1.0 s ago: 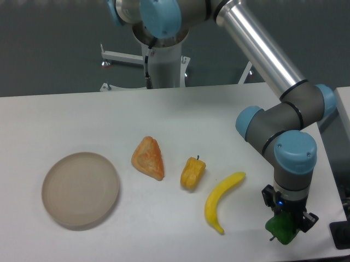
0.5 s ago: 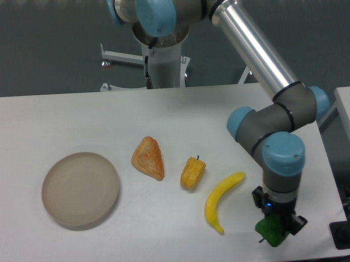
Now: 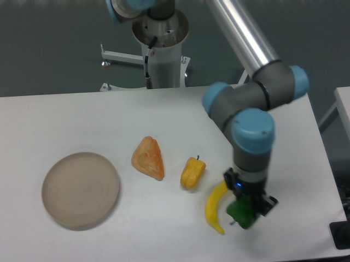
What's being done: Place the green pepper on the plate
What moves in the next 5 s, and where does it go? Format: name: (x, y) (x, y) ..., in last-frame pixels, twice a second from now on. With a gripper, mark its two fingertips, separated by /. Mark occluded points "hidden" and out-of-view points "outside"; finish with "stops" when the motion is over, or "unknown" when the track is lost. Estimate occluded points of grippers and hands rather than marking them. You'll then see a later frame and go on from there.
green pepper: (243, 212) (186, 183) (124, 176) (96, 188) (84, 191) (79, 191) stops
gripper: (255, 213)/(244, 204) (197, 180)/(185, 172) (132, 172)/(120, 165) (106, 187)/(95, 181) (92, 191)/(81, 184) (87, 191)/(76, 185) (88, 190)/(77, 183) (96, 190)/(70, 175) (140, 183)/(113, 168) (196, 177)/(169, 161) (225, 173)/(199, 156)

